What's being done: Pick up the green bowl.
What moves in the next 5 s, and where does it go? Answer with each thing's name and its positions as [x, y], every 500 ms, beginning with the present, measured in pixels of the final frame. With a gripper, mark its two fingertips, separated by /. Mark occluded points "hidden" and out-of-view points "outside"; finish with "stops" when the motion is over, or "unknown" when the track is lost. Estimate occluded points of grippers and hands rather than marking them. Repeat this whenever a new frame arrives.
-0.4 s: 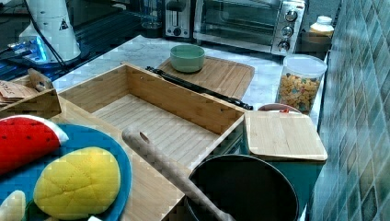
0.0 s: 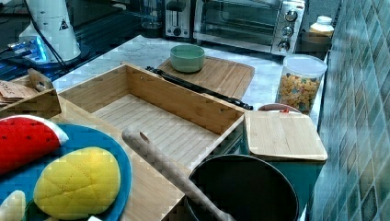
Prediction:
robot gripper: outside outside outside [160, 27]/[191, 24] [161, 32]/[192, 30] [162, 38]/[194, 36] [159, 46]/[190, 43] [154, 54]/[185, 50] [150, 62]/[180, 57] [161, 65]/[173, 56] [166, 60]/[173, 51]

